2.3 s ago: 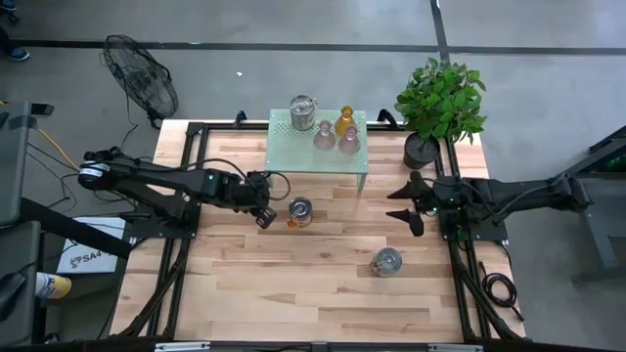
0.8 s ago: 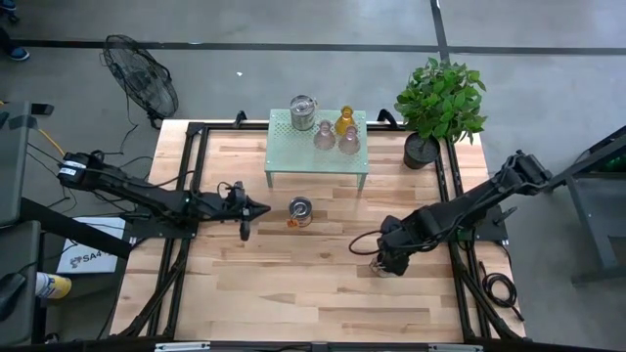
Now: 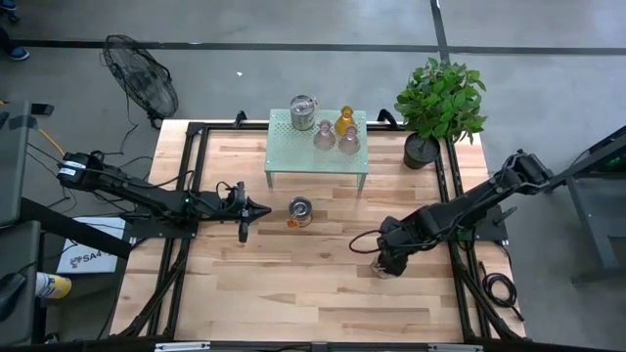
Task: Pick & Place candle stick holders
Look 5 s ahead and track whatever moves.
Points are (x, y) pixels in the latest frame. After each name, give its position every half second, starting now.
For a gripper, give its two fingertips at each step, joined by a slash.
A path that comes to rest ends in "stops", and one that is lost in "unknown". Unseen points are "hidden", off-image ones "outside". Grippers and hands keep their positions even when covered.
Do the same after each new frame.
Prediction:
glass jar with metal lid: (386, 263) (388, 264) (389, 262) (388, 264) (388, 266) (388, 269) (388, 271) (386, 270) (384, 265) (378, 259) (370, 254)
robot's right gripper: (395, 256)/(403, 245) (398, 255)/(402, 249) (398, 251)/(399, 248) (397, 253)/(397, 251) (391, 257)/(395, 250) (392, 259)/(395, 253) (395, 259)/(396, 256) (394, 256)/(394, 255) (392, 248)/(392, 248) (387, 247)/(387, 247) (377, 242)/(377, 242)

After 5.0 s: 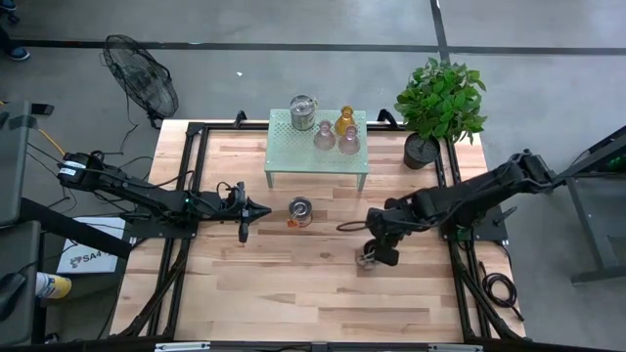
glass jar with metal lid: (370, 254) (353, 242) (336, 227) (319, 209) (308, 193) (311, 202) (316, 222) (319, 226) (322, 226) stops
robot's left gripper: (272, 210)/(272, 210) (272, 210)/(272, 210) (272, 210)/(272, 210) (272, 210)/(272, 210) (272, 210)/(272, 210) (272, 209)/(272, 209) (282, 212)/(281, 221) (306, 207)/(307, 228) (316, 211)/(314, 236) (322, 214)/(320, 240) (324, 216)/(322, 241)
robot's right gripper: (377, 242)/(377, 242) (363, 229)/(363, 229) (340, 211)/(340, 211) (326, 195)/(326, 195) (311, 171)/(311, 171) (316, 184)/(316, 184) (321, 207)/(321, 207) (321, 208)/(321, 208) (322, 209)/(322, 209) (318, 211)/(318, 211) (316, 211)/(316, 211)

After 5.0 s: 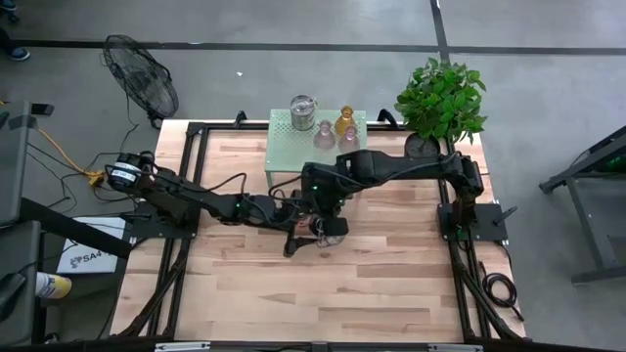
glass jar with metal lid: (326, 229) (322, 234) (315, 237) (307, 241) (307, 241) (308, 242) (308, 243) (305, 243) (294, 241) (288, 241) (283, 242)
glass jar with orange tag: (300, 212) (300, 212) (300, 212) (300, 212) (301, 210) (302, 208) (303, 206) (303, 206) (302, 203) (300, 202) (298, 199)
robot's left gripper: (324, 216)/(322, 241) (323, 220)/(320, 245) (321, 221)/(318, 245) (309, 224)/(307, 247) (305, 221)/(303, 244) (306, 220)/(305, 243) (304, 223)/(302, 245) (298, 227)/(295, 249) (295, 223)/(290, 246) (293, 229)/(290, 251) (294, 234)/(290, 256)
robot's right gripper: (316, 211)/(316, 211) (314, 213)/(314, 213) (319, 214)/(319, 214) (322, 227)/(322, 227) (333, 234)/(333, 234) (336, 242)/(336, 242) (343, 250)/(343, 250) (346, 251)/(346, 251) stops

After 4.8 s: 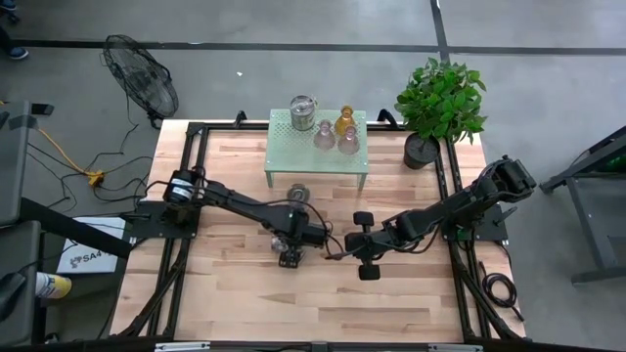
glass jar with metal lid: (285, 242) (281, 242) (278, 222) (279, 188) (281, 154) (276, 139) (279, 134) (283, 138) stops
robot's left gripper: (294, 233)/(291, 254) (295, 230)/(293, 254) (291, 205)/(293, 230) (278, 168)/(291, 191) (280, 139)/(295, 158) (276, 123)/(289, 142) (281, 118)/(292, 137) (286, 121)/(296, 141) stops
robot's right gripper: (348, 251)/(348, 251) (348, 251)/(348, 251) (348, 250)/(348, 250) (346, 248)/(346, 248) (343, 245)/(343, 245) (342, 243)/(342, 243) (338, 243)/(338, 243) stops

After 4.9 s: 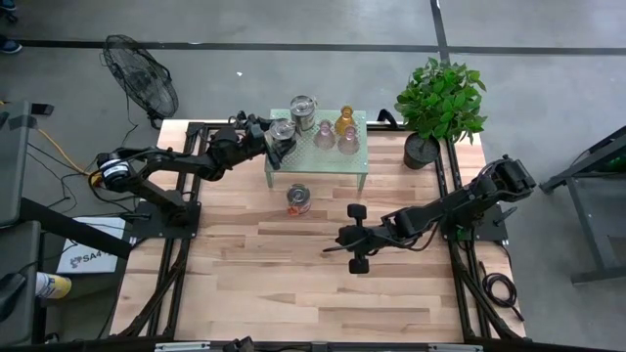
robot's left gripper: (285, 120)/(296, 140) (285, 122)/(297, 143) (281, 126)/(291, 148) (278, 127)/(287, 149) (268, 127)/(279, 149) (258, 129)/(270, 150) (256, 142)/(266, 163) (261, 159)/(268, 182) (257, 172)/(260, 197) (248, 185)/(247, 208) (249, 192)/(249, 216)
robot's right gripper: (335, 241)/(335, 241) (337, 241)/(337, 241) (337, 241)/(337, 241) (338, 241)/(338, 241) (338, 241)/(338, 241) (338, 238)/(338, 238) (337, 234)/(337, 234) (333, 237)/(337, 226) (325, 233)/(333, 219) (325, 228)/(332, 214) (320, 223)/(326, 208)

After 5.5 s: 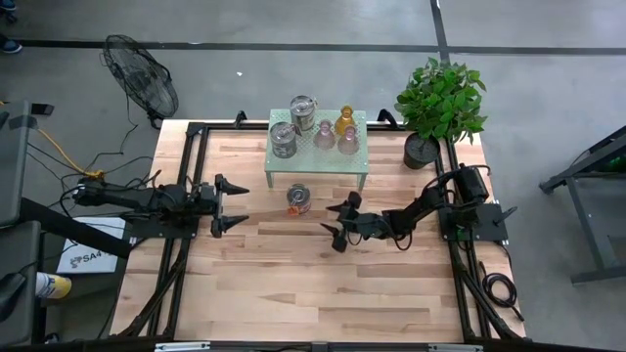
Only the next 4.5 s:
robot's right gripper: (320, 224)/(325, 209) (319, 222)/(324, 207) (314, 217)/(323, 196) (307, 219)/(318, 198) (304, 218)/(314, 197) (298, 214)/(308, 192) (291, 214)/(300, 192) (280, 212)/(288, 190) stops

